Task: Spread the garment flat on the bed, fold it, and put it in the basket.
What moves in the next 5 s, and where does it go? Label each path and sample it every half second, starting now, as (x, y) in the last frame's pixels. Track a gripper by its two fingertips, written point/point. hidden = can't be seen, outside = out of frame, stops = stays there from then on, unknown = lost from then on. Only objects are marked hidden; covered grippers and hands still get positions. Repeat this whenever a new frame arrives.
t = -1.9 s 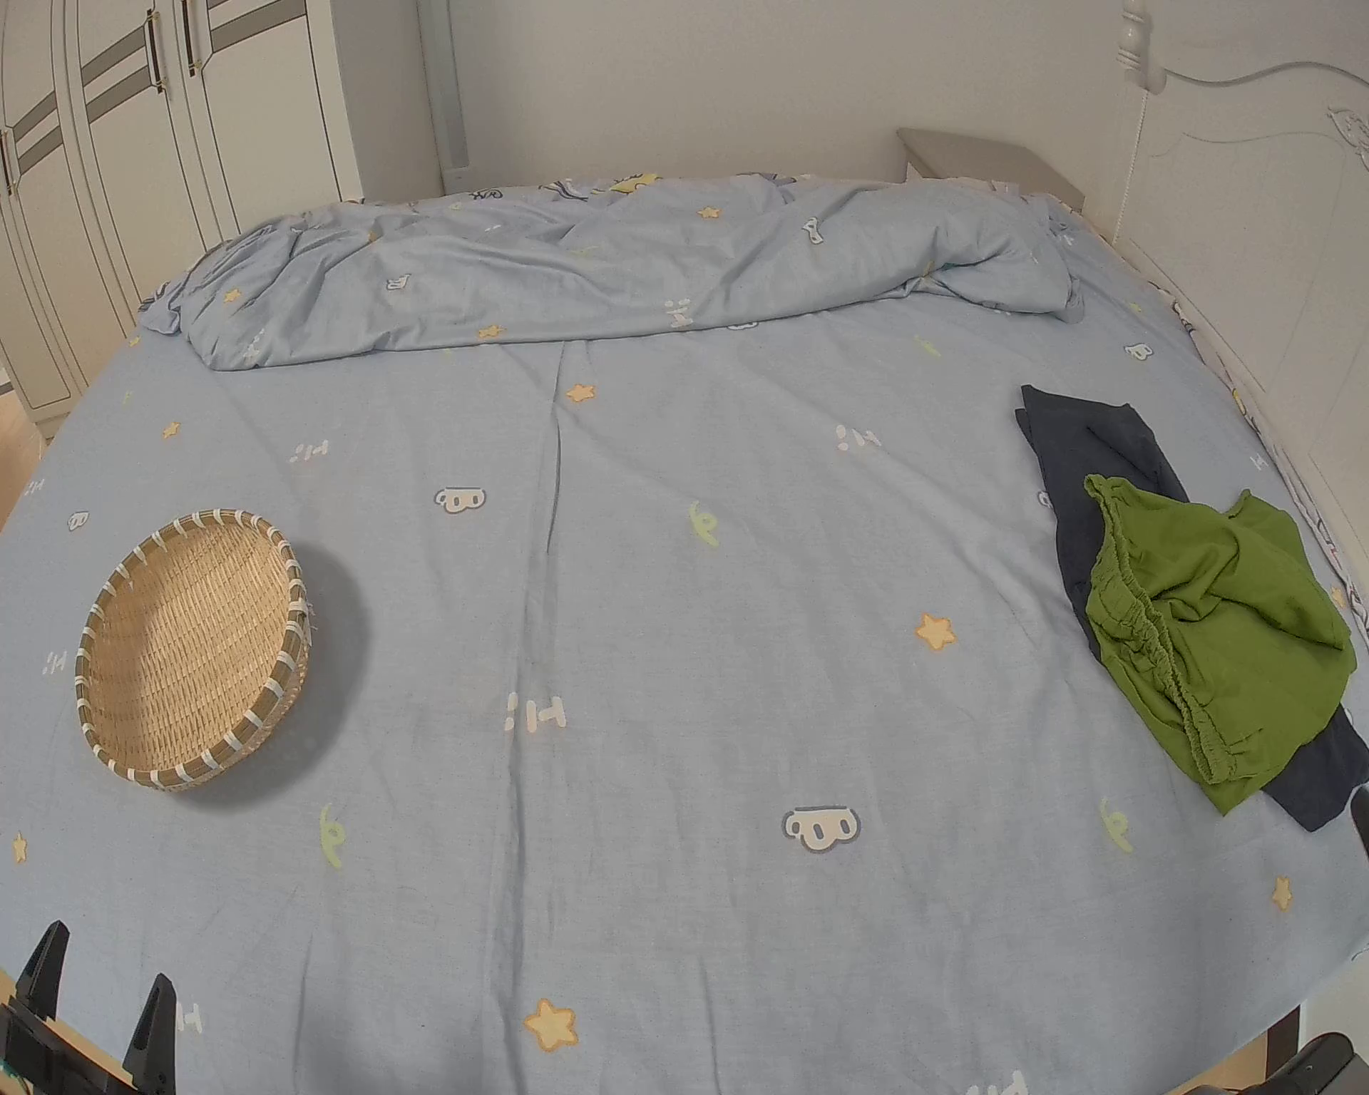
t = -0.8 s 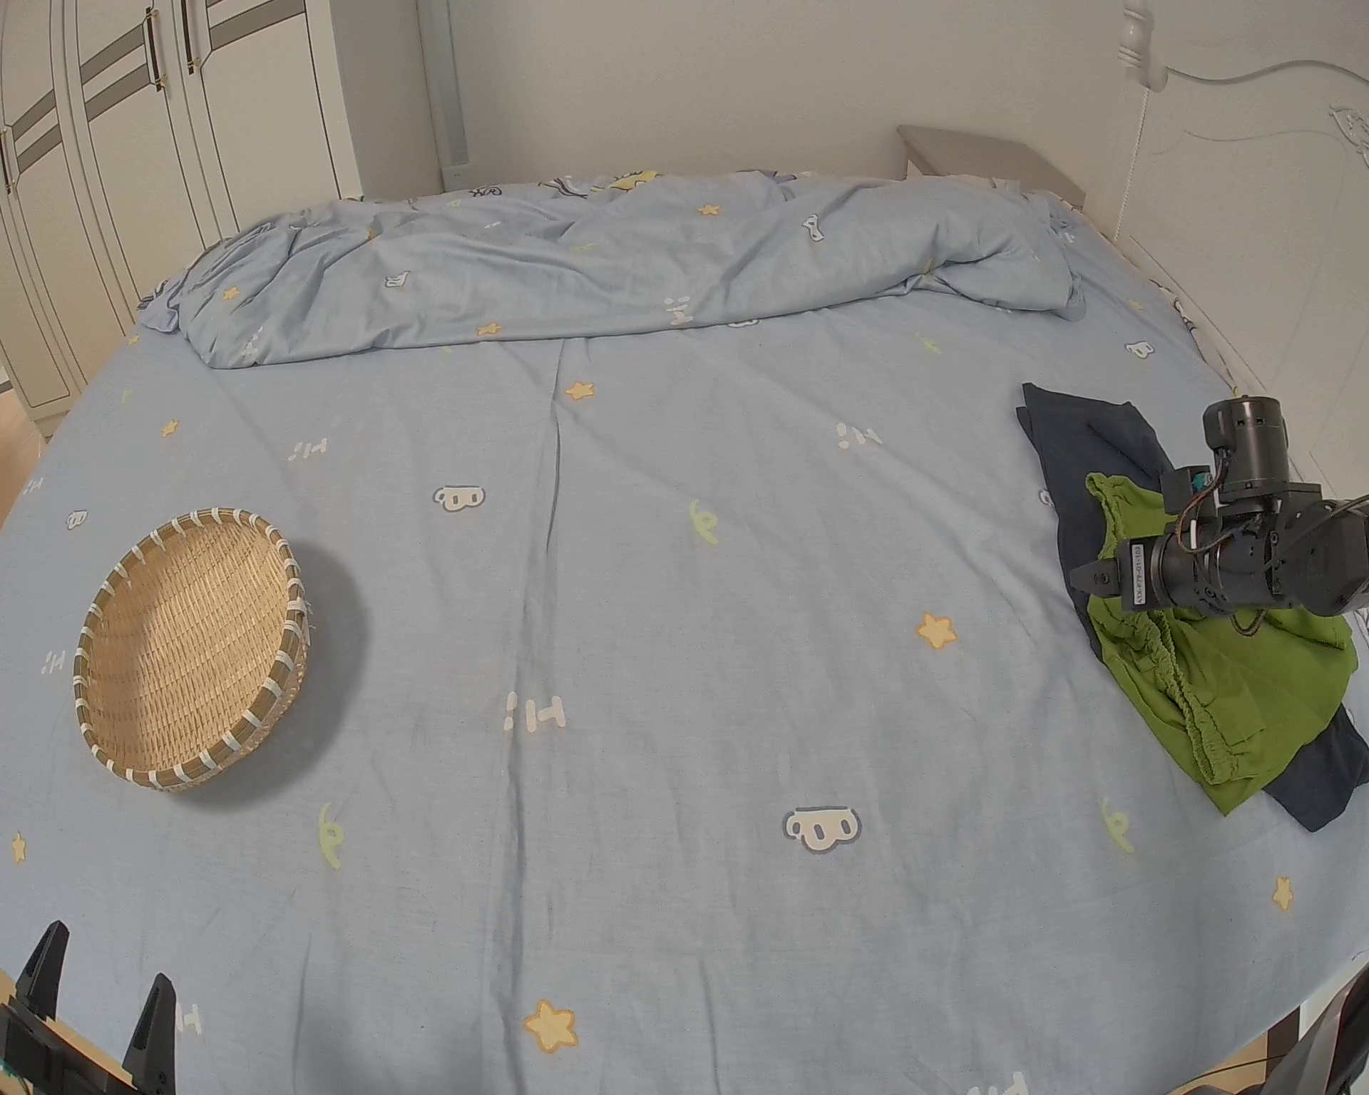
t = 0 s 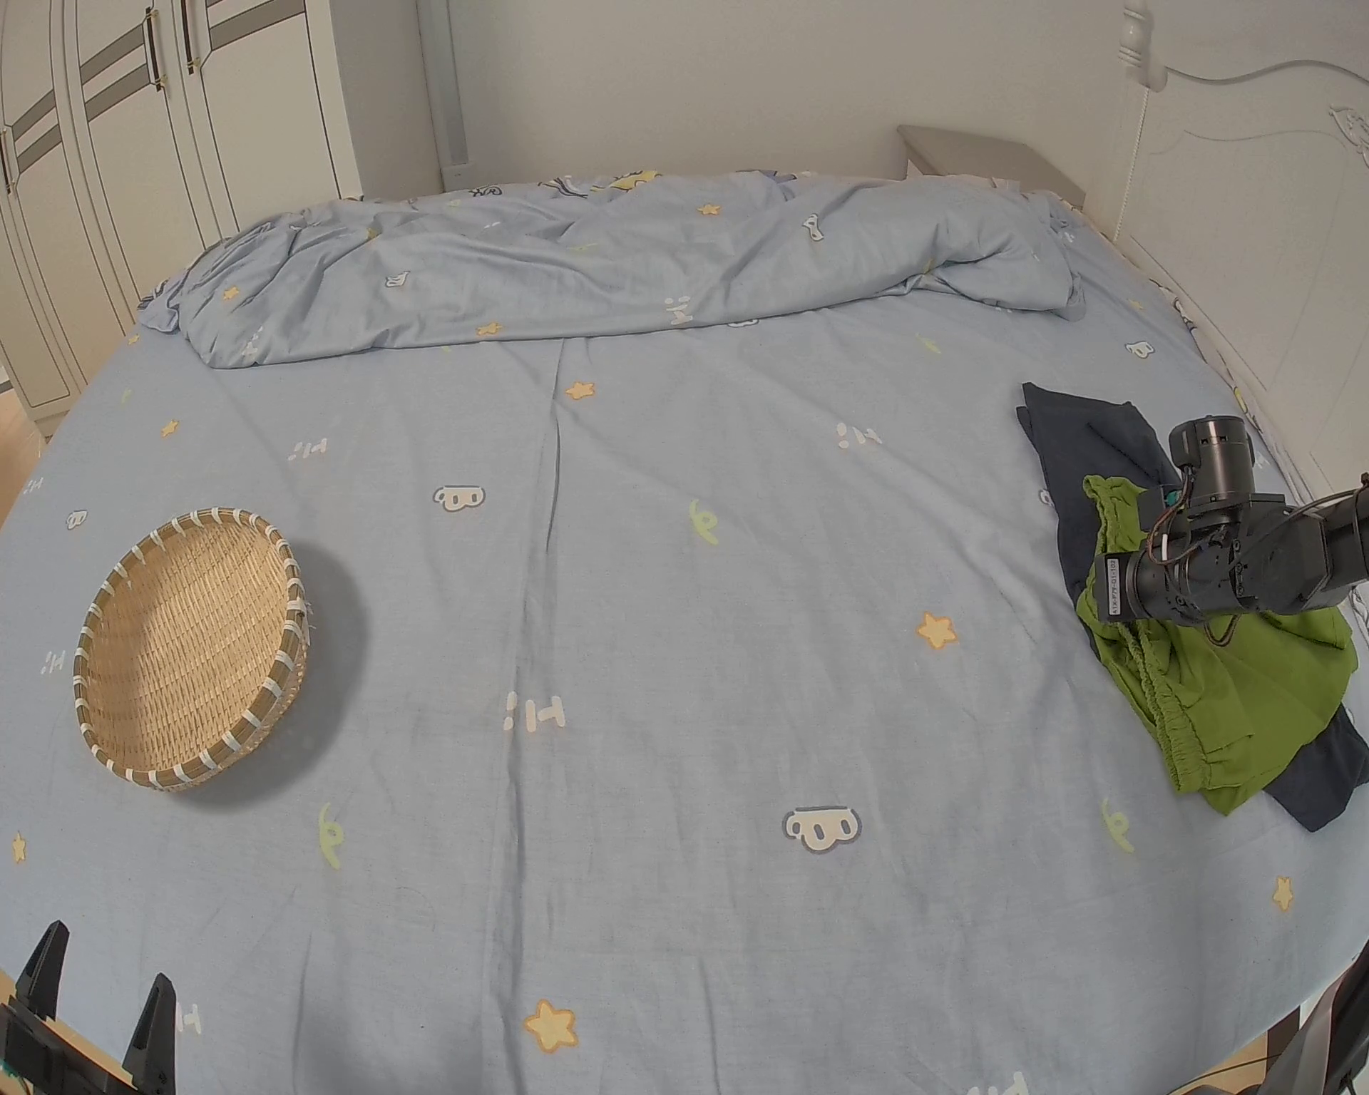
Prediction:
green shorts: (1213, 633) (1198, 629) (966, 664) (844, 727) (787, 769) stops
robot's left gripper: (62, 919)/(159, 970) (62, 919)/(159, 970) (62, 919)/(159, 970) (62, 919)/(159, 970) (62, 919)/(159, 970) (63, 918)/(163, 973) (54, 909)/(150, 964) outside/(39, 842) (228, 741)/(308, 739) (453, 882)/(533, 875) (487, 882)/(568, 874)
robot's right gripper: (1098, 589)/(1105, 588) (1042, 538)/(1050, 539) (780, 446)/(793, 449) (600, 514)/(615, 517) (514, 631)/(675, 632) (758, 652)/(880, 666) (864, 673)/(962, 691) (899, 676)/(993, 696) (939, 669)/(1025, 691) (984, 656)/(1064, 676) (989, 652)/(1068, 672)

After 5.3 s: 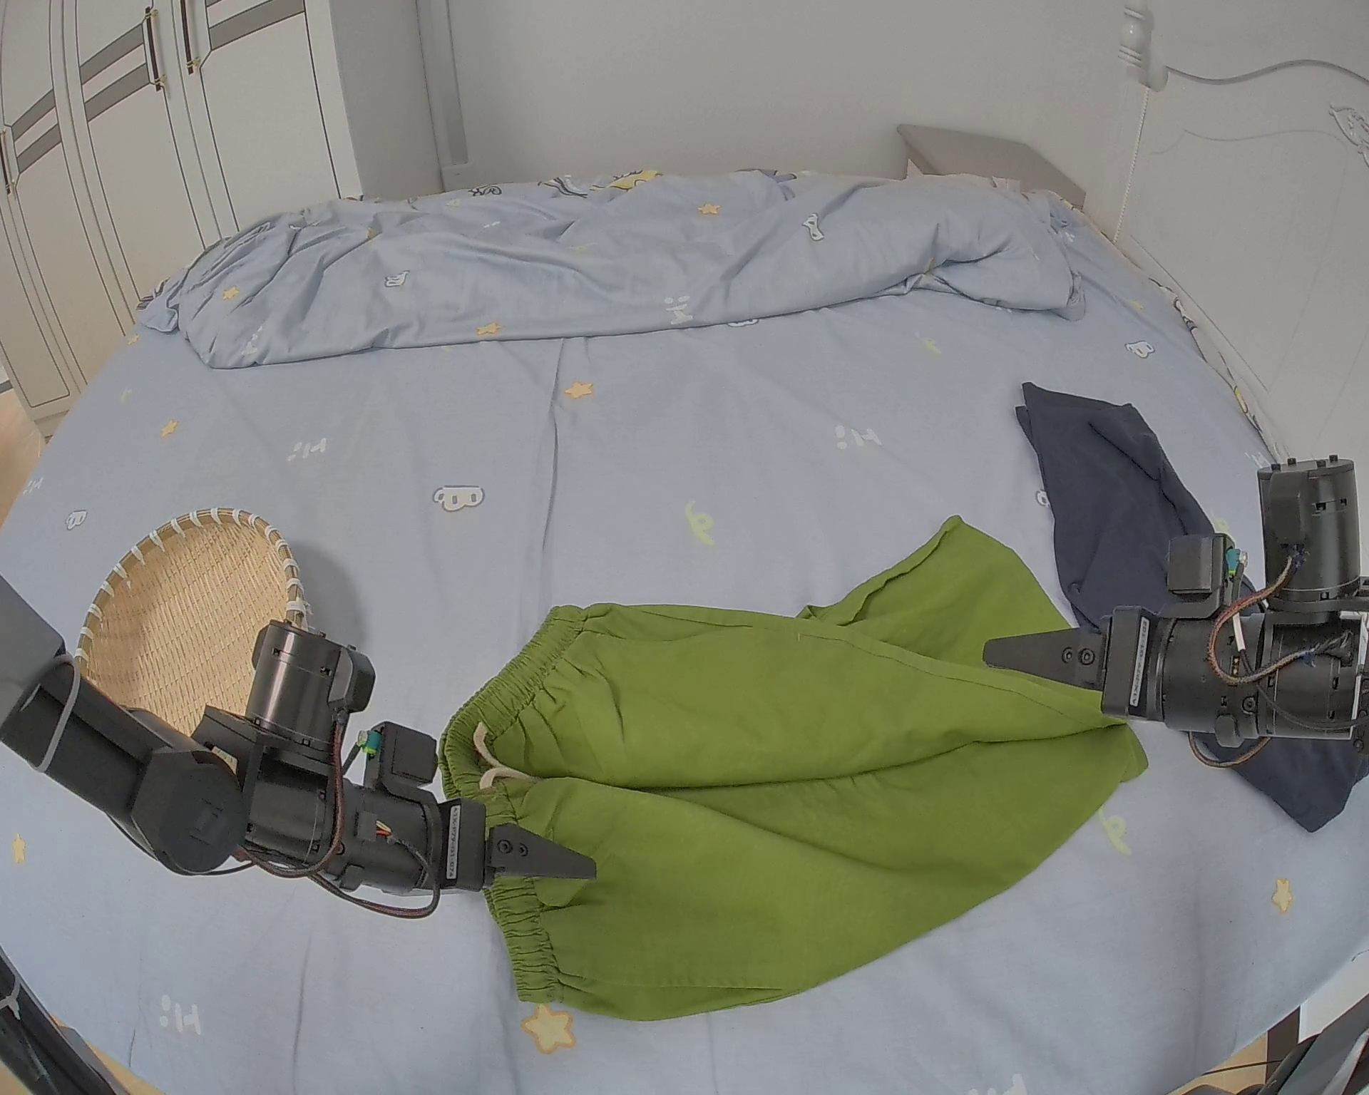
green shorts: (787, 770) (786, 775) (782, 779) (776, 783) (761, 789) (749, 794) (745, 796) (743, 796) (739, 831) (733, 896) (732, 917)
robot's left gripper: (508, 866)/(591, 858) (547, 931)/(636, 933) (551, 969)/(642, 978) (562, 1006)/(572, 1008) (475, 1008)/(483, 1008) (429, 985)/(437, 983) (429, 986)/(437, 984) (418, 975)/(426, 973) (392, 981)/(399, 979) (354, 1045)/(361, 1045) (363, 1082)/(384, 1086)
robot's right gripper: (990, 653)/(1069, 673) (990, 653)/(1068, 673) (990, 653)/(1069, 673) (1032, 650)/(1093, 683) (1093, 716)/(1136, 751) (1068, 821)/(1114, 841) (1056, 820)/(1101, 841) (1095, 815)/(1097, 817) (1110, 869)/(1114, 869) (1107, 989)/(1112, 988) (1101, 1011)/(1110, 1008)

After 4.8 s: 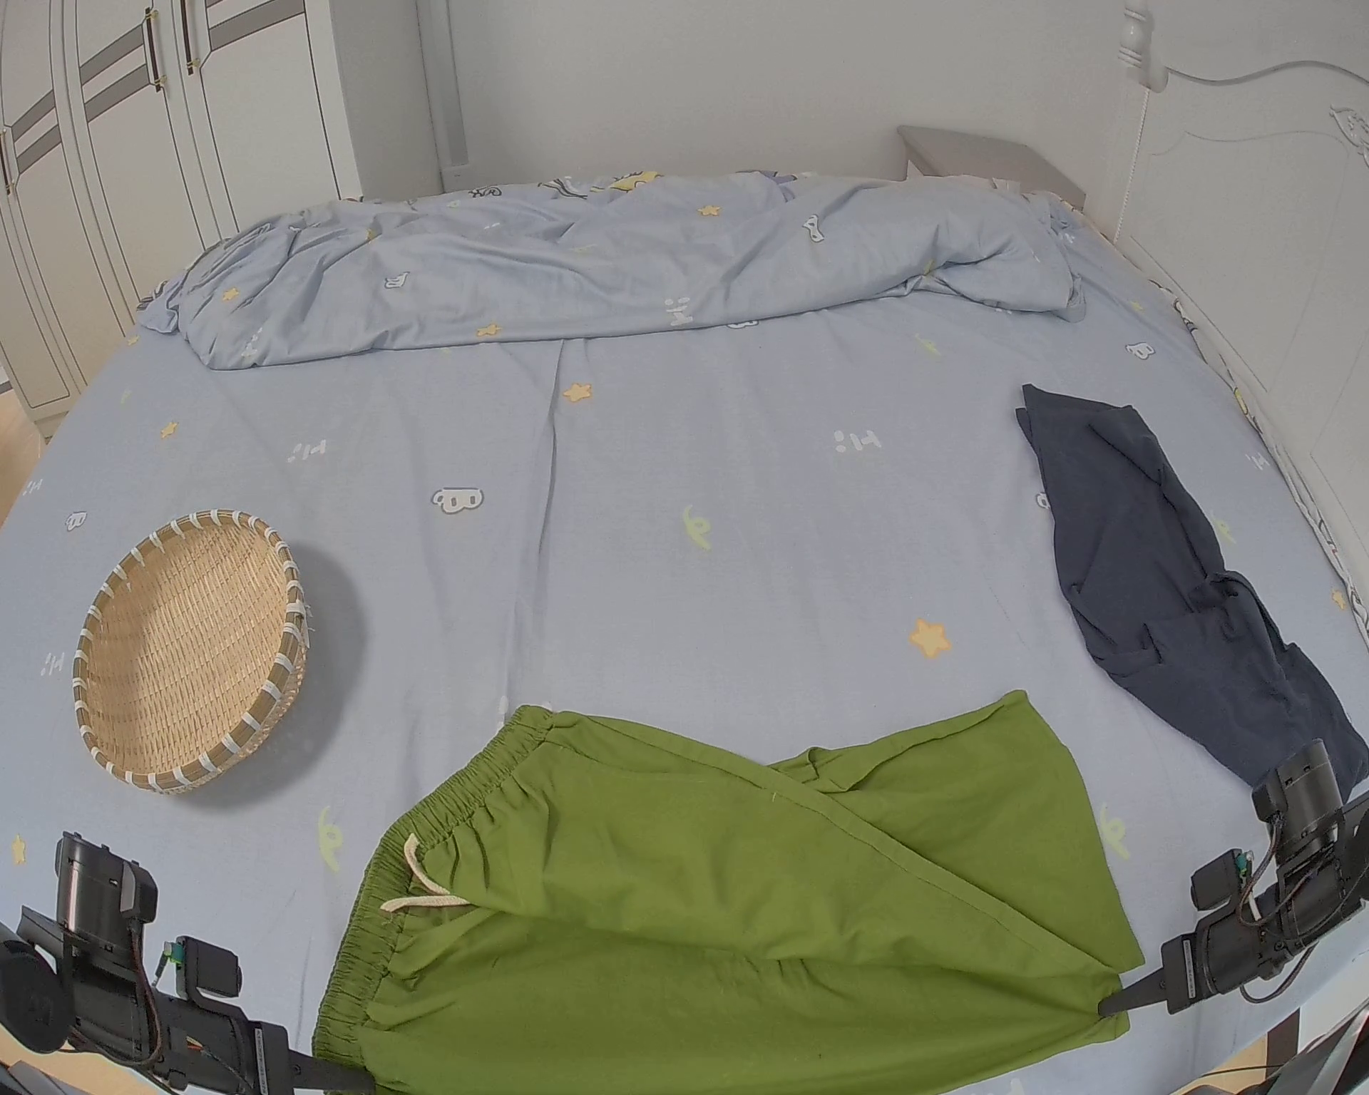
robot's left gripper: (362, 1070)/(369, 1071) (340, 1078)/(413, 1092) (274, 878)/(343, 874) (337, 617)/(415, 592) (470, 732)/(555, 722) (491, 753)/(561, 747) (511, 736)/(519, 735) (410, 712)/(418, 711) stops
robot's right gripper: (1106, 1008)/(1111, 1007) (1067, 1031)/(1130, 1008) (1110, 898)/(1169, 877) (1119, 707)/(1177, 708) (1111, 700)/(1170, 701) (1109, 704)/(1168, 704) (1110, 704)/(1168, 705) (1103, 718)/(1162, 722) (1080, 808)/(1140, 806) (1062, 822)/(1117, 826) (1091, 818)/(1095, 819)

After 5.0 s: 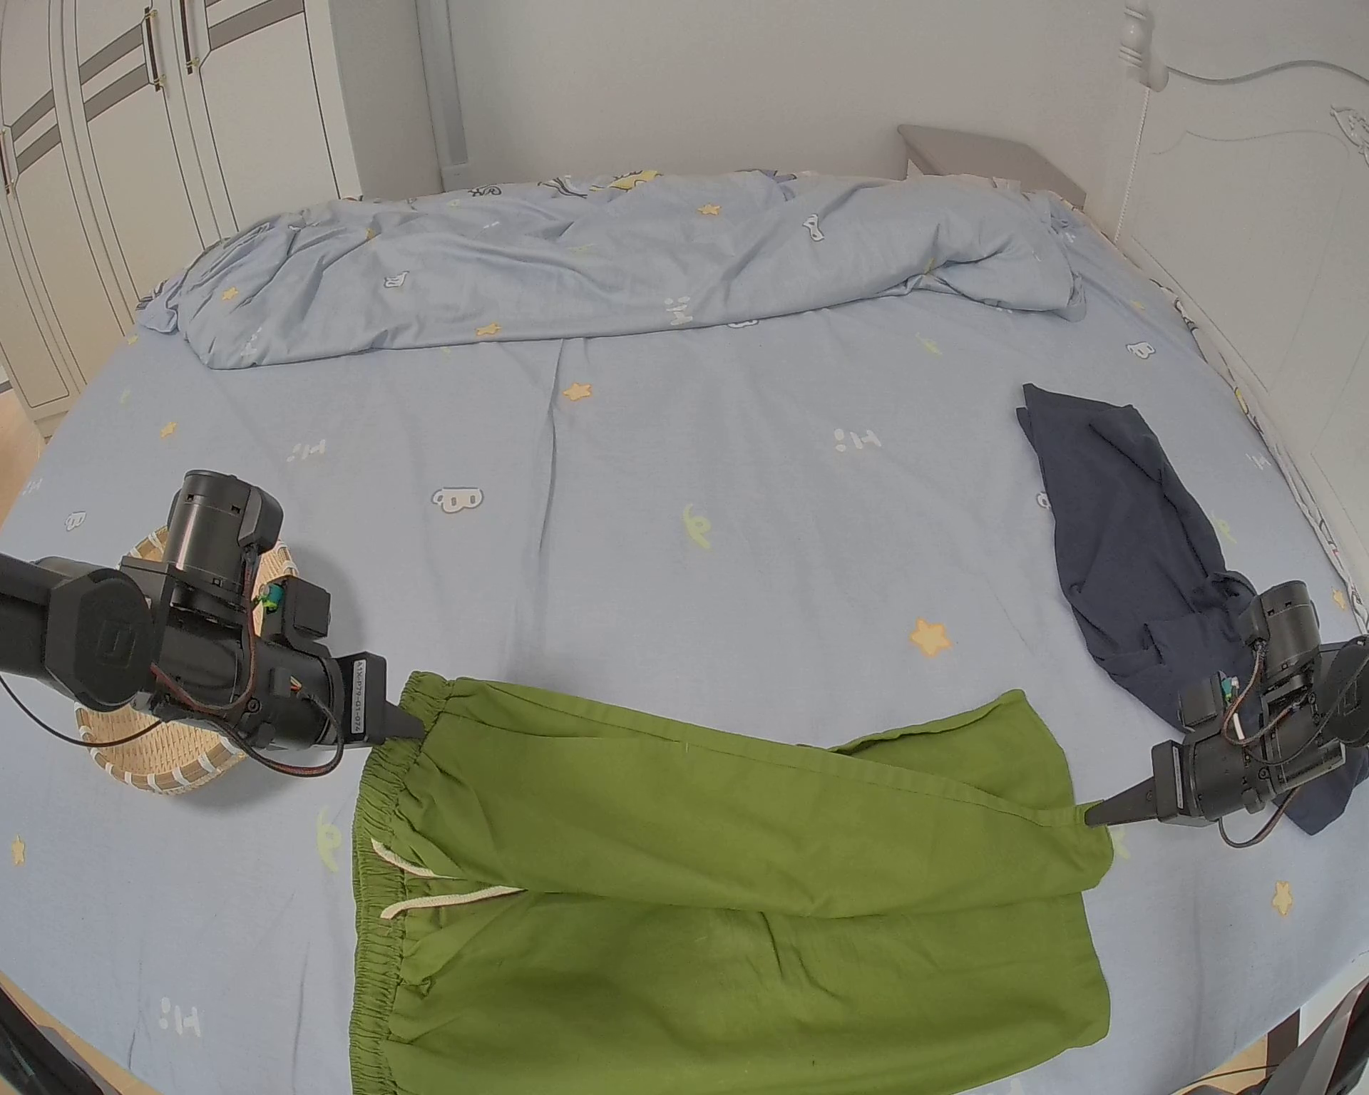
green shorts: (714, 905) (720, 893) (726, 880) (732, 868) (727, 839) (722, 809) (718, 786) (715, 789) (714, 804) stops
robot's left gripper: (412, 719)/(421, 718) (410, 717)/(418, 716) (411, 679)/(419, 678) (405, 665)/(412, 663) (384, 646)/(391, 644) (370, 609)/(377, 607) (368, 590)/(375, 587) (371, 596)/(378, 594) (367, 600)/(442, 574) (354, 685)/(431, 659) (334, 952)/(398, 940)
robot's right gripper: (1091, 818)/(1095, 819) (1109, 805)/(1113, 805) (1185, 754)/(1190, 753) (1213, 692)/(1217, 691) (1115, 556)/(1120, 557) (1036, 461)/(1042, 461) (978, 456)/(983, 456) (967, 466)/(973, 466) (923, 468)/(1006, 468) (966, 550)/(1049, 565) (1018, 693)/(1096, 712)

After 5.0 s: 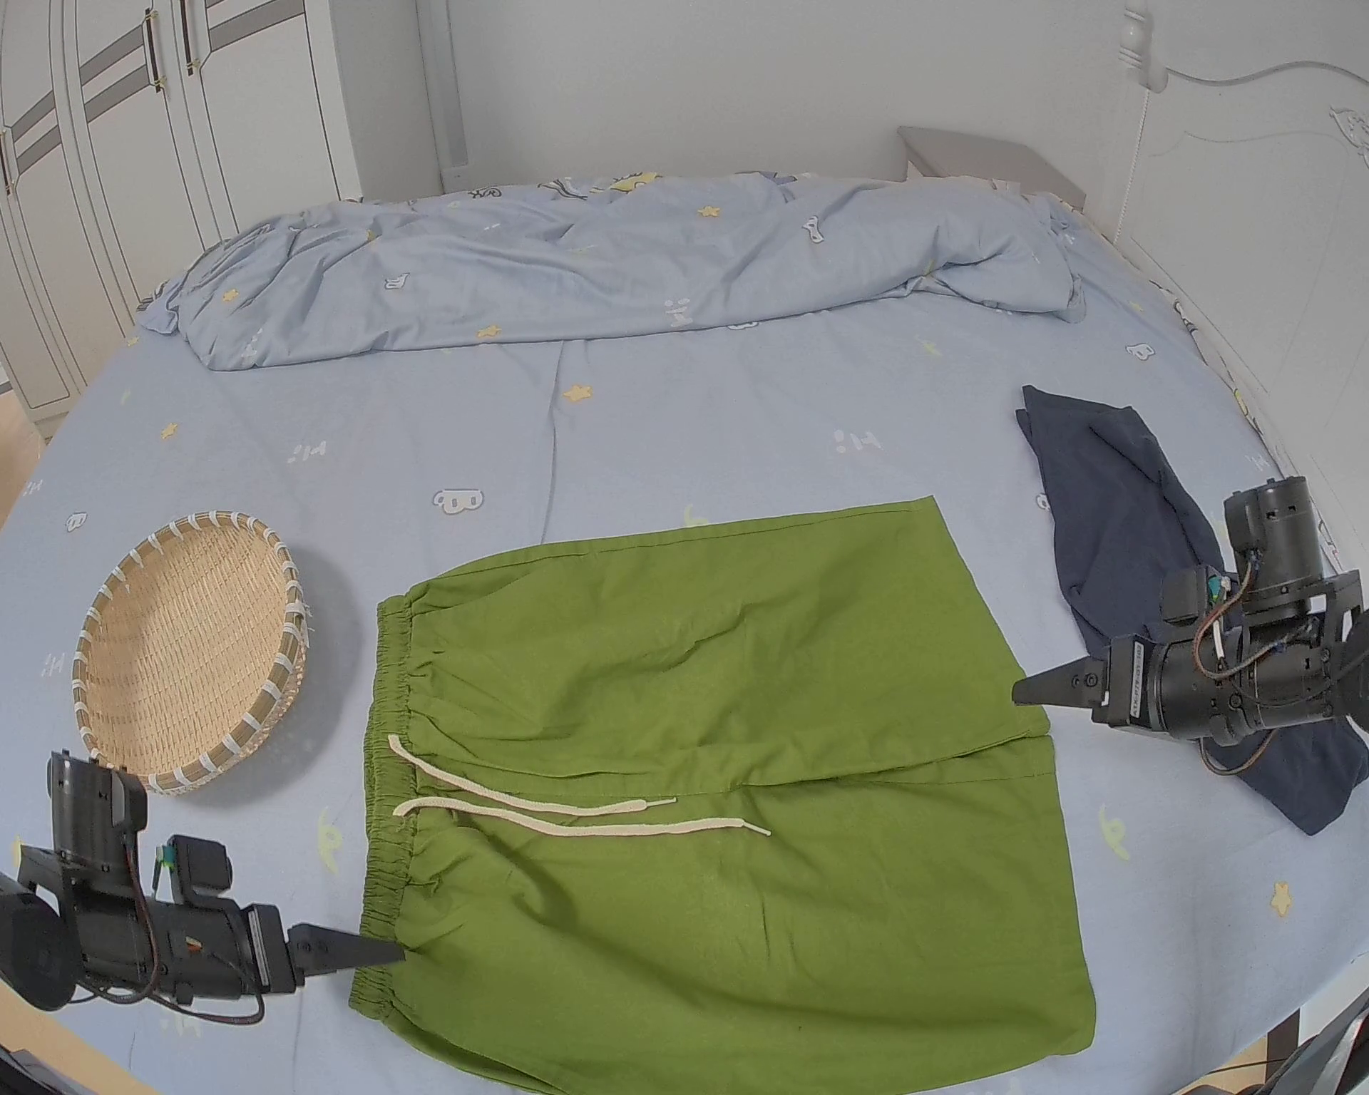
robot's left gripper: (334, 952)/(398, 940) (359, 1004)/(420, 991) (363, 1006)/(425, 993) (369, 982)/(419, 967) (370, 1014)/(374, 1013) (348, 1016)/(352, 1016) (346, 1012)/(351, 1011) (347, 1006)/(351, 1006) (348, 1005)/(352, 1005) (345, 1009)/(350, 1008) (336, 986)/(340, 985)
robot's right gripper: (1018, 693)/(1096, 712) (1036, 705)/(1111, 720) (1039, 705)/(1113, 719) (1040, 707)/(1114, 721) (1043, 754)/(1117, 763) (1039, 962)/(1108, 952) (1031, 1043)/(1096, 1026) (1006, 1044)/(1070, 1030) (1036, 1044)/(1054, 1042) (1064, 1061)/(1069, 1060) (1080, 1028)/(1084, 1026)

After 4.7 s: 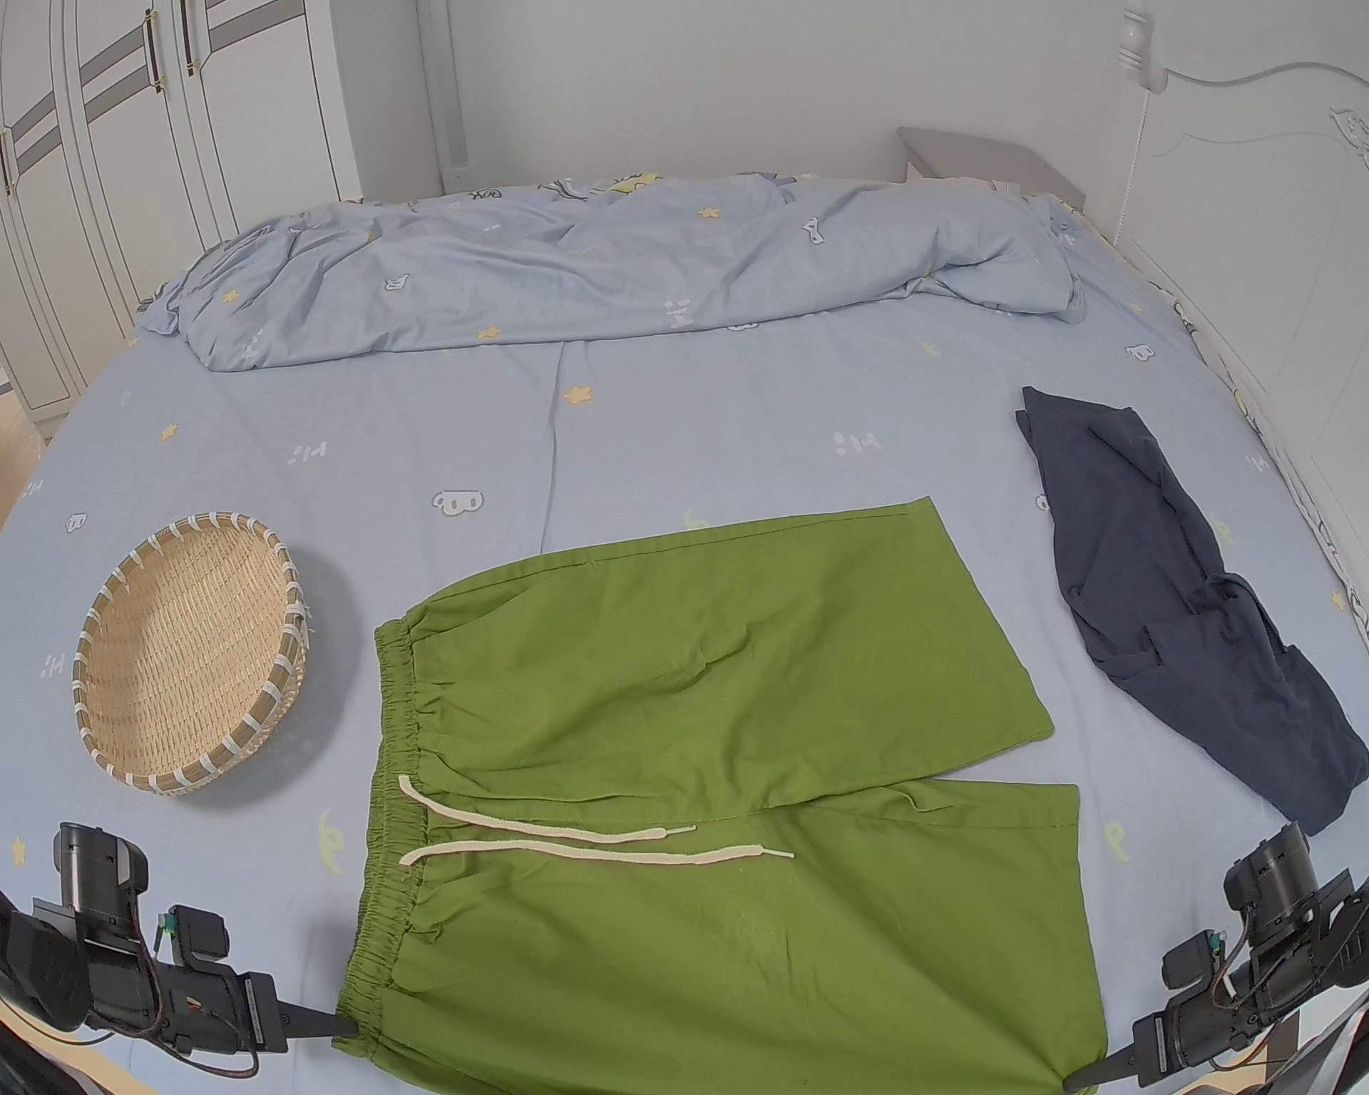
green shorts: (719, 832) (717, 771) (717, 697) (714, 634) (704, 646) (703, 647) (702, 657) (702, 663) (702, 663) (700, 658) (697, 644)
robot's left gripper: (345, 1016)/(349, 1016) (321, 941)/(326, 939) (284, 725)/(289, 721) (324, 572)/(329, 567) (356, 585)/(360, 581) (359, 578)/(364, 573) (358, 592)/(379, 572) (354, 607)/(415, 548) (401, 643)/(469, 588) (421, 590)/(486, 533) (407, 560)/(464, 494)
robot's right gripper: (1072, 1085)/(1077, 1084) (1088, 948)/(1093, 947) (1089, 628)/(1095, 630) (1016, 450)/(1022, 453) (998, 491)/(1004, 494) (978, 486)/(985, 489) (964, 509)/(970, 511) (915, 502)/(990, 528) (920, 503)/(998, 532) (934, 482)/(1014, 514) (926, 515)/(1009, 544)

